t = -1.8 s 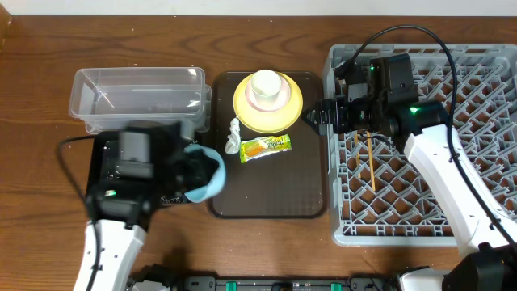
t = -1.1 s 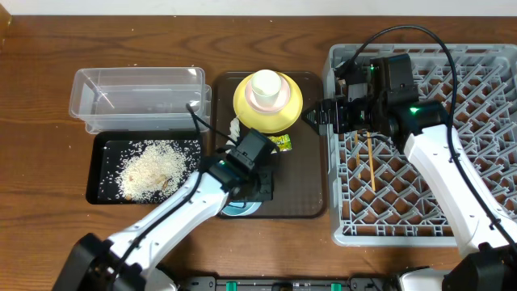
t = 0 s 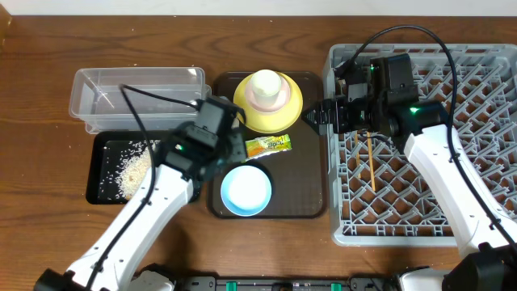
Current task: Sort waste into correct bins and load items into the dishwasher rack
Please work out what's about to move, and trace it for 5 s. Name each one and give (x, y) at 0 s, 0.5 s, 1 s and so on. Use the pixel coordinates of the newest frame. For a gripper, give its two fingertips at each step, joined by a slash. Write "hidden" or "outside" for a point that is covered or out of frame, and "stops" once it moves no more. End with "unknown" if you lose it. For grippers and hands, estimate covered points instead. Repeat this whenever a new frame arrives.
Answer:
crumpled white tissue: (233, 136) hidden hidden hidden hidden (158, 50) hidden hidden hidden (149, 107) (149, 107)
robot's left gripper: (224, 143)/(243, 140) (225, 140)/(243, 136) (227, 140)/(243, 138) (232, 140)/(236, 139) (230, 121)/(230, 121) (160, 72)/(161, 72) (137, 91)/(145, 86) (160, 93)/(170, 88) (238, 142)/(255, 143) (258, 147)/(275, 157) (262, 140)/(278, 151)

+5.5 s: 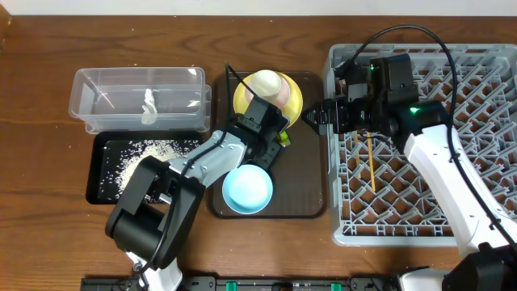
yellow-green snack wrapper: (265, 146) (264, 144) (254, 141) hidden hidden hidden hidden (169, 101) stops
robot's left gripper: (262, 143)/(277, 154) (268, 148)/(270, 149) (266, 133)/(267, 134) (221, 88)/(225, 90) (169, 75)/(174, 75) (166, 84)/(171, 85) (161, 85)/(177, 85) (157, 75)/(174, 72) (152, 92)/(154, 91) (166, 96)/(167, 96) (166, 108)/(167, 107)

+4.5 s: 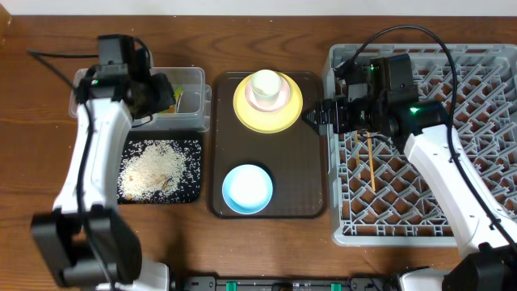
robot's left gripper: (166, 96)/(167, 96) (166, 108)/(167, 107) (164, 101)/(165, 101) (167, 106)/(168, 106) (152, 81)/(162, 79) (195, 76)/(214, 69) (242, 75)/(259, 73) (241, 78)/(255, 76) (244, 83)/(257, 81) (247, 87)/(255, 85) (251, 88)/(256, 87)

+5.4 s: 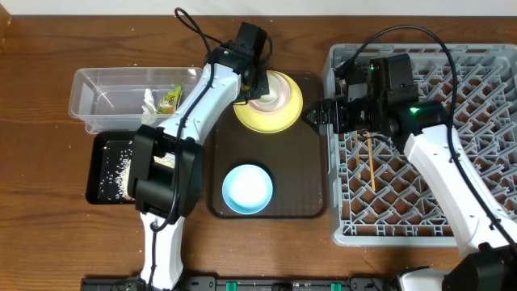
white cup: (265, 86) (260, 80) (252, 65) (259, 65) (262, 63) (286, 78) (299, 85) (299, 84) (299, 83) (304, 84) (324, 84)
robot's left gripper: (252, 90)/(253, 90) (247, 81)/(248, 81) (233, 69)/(234, 69) (241, 70)/(241, 70) (245, 69)/(245, 69) (276, 83)/(276, 83) (284, 87)/(284, 87) (283, 87)/(284, 87) (282, 88)/(284, 86) (260, 89)/(277, 84) (224, 90)/(249, 85)
robot's right gripper: (303, 115)/(334, 111) (303, 115)/(334, 111) (303, 115)/(334, 111) (299, 111)/(325, 114) (328, 97)/(340, 107) (328, 98)/(326, 90) (308, 110)/(303, 93) (305, 101)/(304, 86) (304, 97)/(304, 85) (304, 93)/(308, 86) (328, 95)/(345, 95)

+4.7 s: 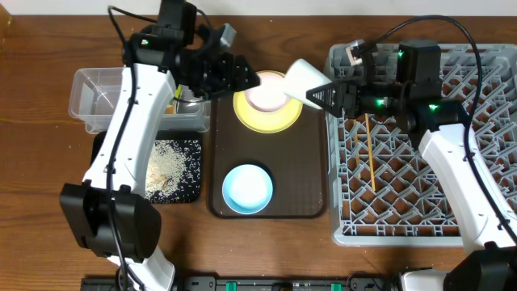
white cup: (308, 85) (338, 83) (359, 72) (364, 77) (359, 84) (353, 89) (353, 89) hidden (353, 89) stops
wooden chopstick: (356, 136) (356, 136) (356, 136) (356, 136) (356, 136) (359, 188) stops
robot's left gripper: (233, 87)/(256, 81) (221, 91)/(250, 85) (220, 91)/(251, 85) (220, 91)/(251, 85) (220, 91)/(251, 85) (220, 91)/(251, 85) (220, 91)/(251, 85) (220, 89)/(251, 83) (167, 83)/(196, 68) (111, 97)/(135, 73) (107, 97)/(131, 74)
robot's right gripper: (312, 94)/(324, 92) (338, 91)/(357, 93) (361, 79)/(384, 81) (358, 87)/(380, 89) (354, 91)/(374, 93) (349, 92)/(379, 95) (344, 79)/(372, 82) (300, 116)/(328, 114) (261, 161)/(288, 147) (215, 215)/(233, 194) (226, 226)/(235, 212)

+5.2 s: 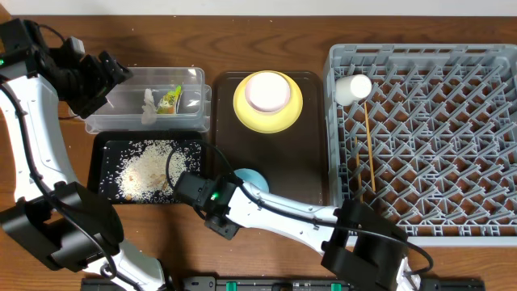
light blue bowl: (245, 192) (263, 159) (315, 105) (339, 105) (348, 107) (353, 114) (364, 138) stops
robot's right gripper: (232, 218)/(234, 215) (242, 205)/(242, 205) (307, 129)/(307, 129) (352, 118)/(352, 118) (354, 113)/(354, 113) (364, 117)/(364, 117) (395, 114)/(396, 114) (401, 99)/(406, 103) (314, 77)/(332, 69) (260, 90)/(270, 82) (252, 106)/(261, 98)

